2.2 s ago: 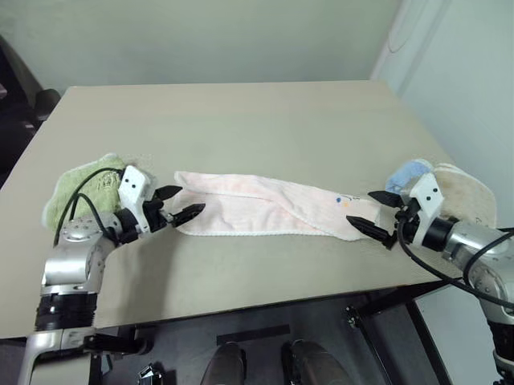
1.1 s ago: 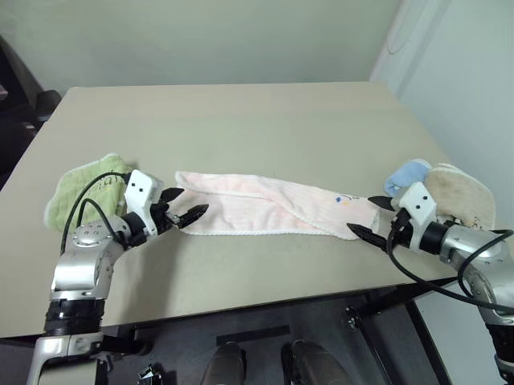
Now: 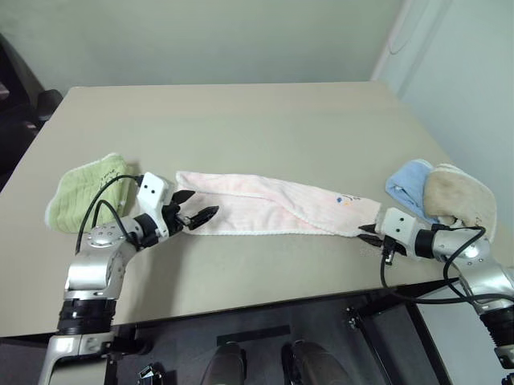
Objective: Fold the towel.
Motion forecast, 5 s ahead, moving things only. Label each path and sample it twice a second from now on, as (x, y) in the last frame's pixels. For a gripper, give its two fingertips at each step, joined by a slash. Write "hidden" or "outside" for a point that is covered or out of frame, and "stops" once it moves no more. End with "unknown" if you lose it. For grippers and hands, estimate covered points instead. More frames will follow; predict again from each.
left gripper: (195, 192)/(219, 207) (197, 193)/(221, 208) (201, 193)/(224, 206) (210, 192)/(233, 197) (184, 174)/(210, 181) (169, 158)/(195, 170) (186, 154)/(199, 183) (183, 164)/(188, 193) (184, 165)/(185, 189) (184, 169)/(182, 182) (181, 162)/(181, 166)
right gripper: (358, 227)/(357, 236) (360, 221)/(358, 228) (362, 202)/(359, 207) (365, 168)/(361, 173) (365, 169)/(360, 174) (363, 169)/(358, 175) (356, 174)/(351, 178) (353, 180)/(348, 184) (349, 176)/(345, 180) (348, 175)/(344, 180) (360, 170)/(355, 174)

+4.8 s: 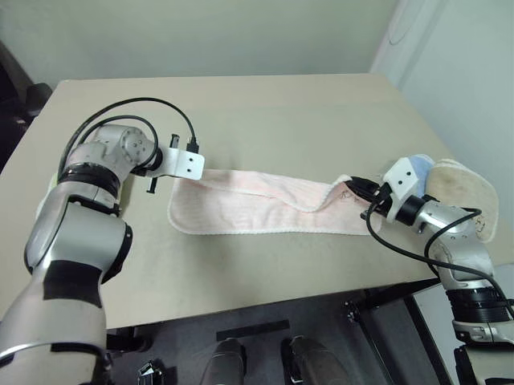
pink towel: (272, 204) (273, 198) (271, 180) (270, 163) (265, 174) (267, 179) (272, 188) stops
left gripper: (183, 172)/(182, 176) (177, 148)/(178, 151) (165, 136)/(166, 138) (153, 124)/(154, 126) (141, 156)/(142, 159) (149, 156)/(150, 158) (177, 141)/(177, 144) (183, 149)/(185, 151) (181, 154)/(183, 157) (177, 158)/(181, 164) (165, 147)/(178, 158)
right gripper: (349, 177)/(345, 182) (376, 158)/(372, 162) (386, 154)/(381, 158) (395, 149)/(391, 154) (390, 171)/(384, 176) (385, 175)/(380, 180) (377, 194)/(373, 198) (377, 191)/(373, 193) (374, 187)/(370, 189) (375, 184)/(367, 188) (387, 174)/(367, 181)

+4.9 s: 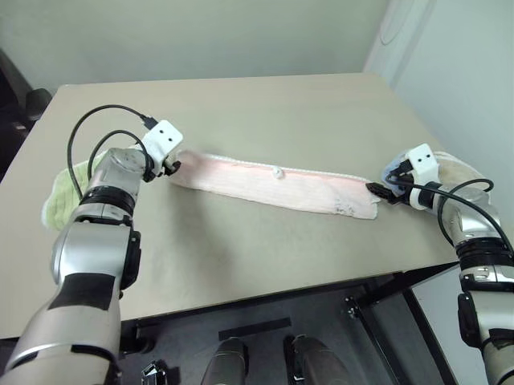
pink towel: (275, 185) (275, 185) (273, 185) (279, 183) (287, 183) (293, 182) (295, 181) (297, 180) (294, 177) (280, 177) (274, 177)
left gripper: (167, 149)/(180, 164) (158, 139)/(171, 133) (163, 167)/(173, 160) (172, 182)/(181, 176) (185, 184)/(195, 178) (195, 182)/(205, 176) (201, 181)/(212, 175) (204, 180)/(215, 174) (206, 179)/(216, 173) (208, 178)/(218, 172) (212, 179)/(224, 173)
right gripper: (388, 176)/(366, 185) (385, 170)/(371, 165) (378, 192)/(363, 176) (375, 213)/(361, 192) (378, 222)/(365, 199) (377, 219)/(368, 194) (376, 210)/(372, 195) (383, 195)/(381, 190) (369, 177)/(367, 174) (319, 180)/(317, 176) (310, 175)/(305, 172)

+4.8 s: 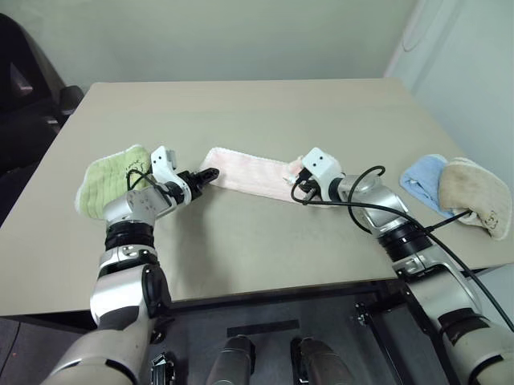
pink towel: (274, 177) (274, 177) (273, 177) (270, 178) (268, 178) (265, 177) (264, 178) (264, 178) (264, 178) (270, 172) (292, 171)
left gripper: (209, 178)/(219, 172) (216, 181)/(232, 176) (218, 182)/(237, 180) (211, 179)/(232, 184) (191, 164)/(211, 167) (177, 158)/(193, 153) (195, 186)/(205, 165) (202, 183)/(212, 160) (205, 173)/(211, 158) (212, 148)/(214, 144) (285, 140)/(287, 138)
right gripper: (300, 181)/(296, 179) (326, 165)/(319, 162) (335, 162)/(327, 160) (320, 177)/(315, 178) (318, 174)/(313, 176) (320, 163)/(316, 164) (322, 164)/(318, 164) (322, 164)/(318, 165) (324, 165)/(320, 165) (324, 165)/(320, 166) (348, 158)/(344, 158)

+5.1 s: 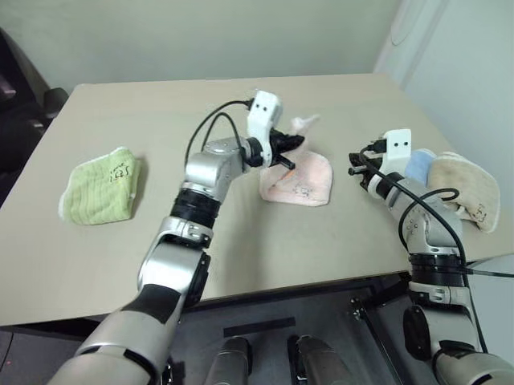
pink towel: (297, 172) (303, 178) (305, 179) (304, 178) (304, 179) (305, 181) (304, 181) (304, 180) (304, 180) (306, 180) (308, 180)
left gripper: (303, 140)/(304, 138) (326, 178)/(328, 180) (319, 178)/(331, 187) (293, 144)/(307, 153) (285, 154)/(292, 158) (288, 179)/(290, 181) (266, 138)/(273, 139) (237, 132)/(253, 139) (244, 162)/(259, 164) (267, 178)/(281, 172) (280, 183)/(296, 173)
right gripper: (354, 156)/(349, 156) (371, 153)/(367, 152) (370, 154)/(366, 154) (363, 151)/(359, 150) (338, 161)/(333, 162) (321, 177)/(317, 178) (336, 157)/(324, 159) (350, 159)/(337, 156) (353, 169)/(342, 162) stops

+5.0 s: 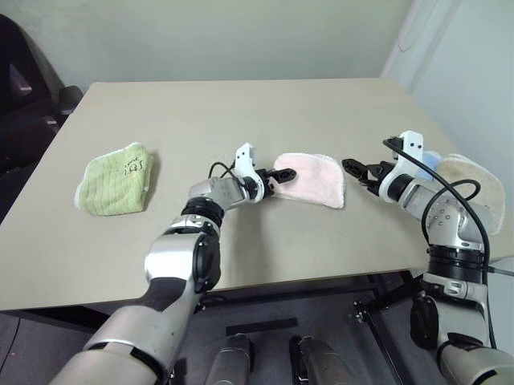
pink towel: (308, 180) (311, 179) (288, 139) (265, 99) (172, 93) (102, 109) (91, 130) (85, 165) (88, 169) (86, 171) (85, 172)
left gripper: (280, 183)/(296, 173) (287, 182)/(291, 178) (266, 134)/(270, 130) (246, 87)/(249, 82) (150, 77)/(153, 72) (77, 91)/(79, 86) (72, 124)/(73, 119) (75, 180)/(75, 174) (78, 191)/(85, 179) (107, 197)/(123, 177) (137, 197)/(156, 176)
right gripper: (355, 171)/(342, 162) (355, 170)/(342, 161) (354, 173)/(340, 159) (352, 175)/(337, 157) (350, 175)/(335, 155) (346, 175)/(330, 155) (344, 179)/(327, 159) stops

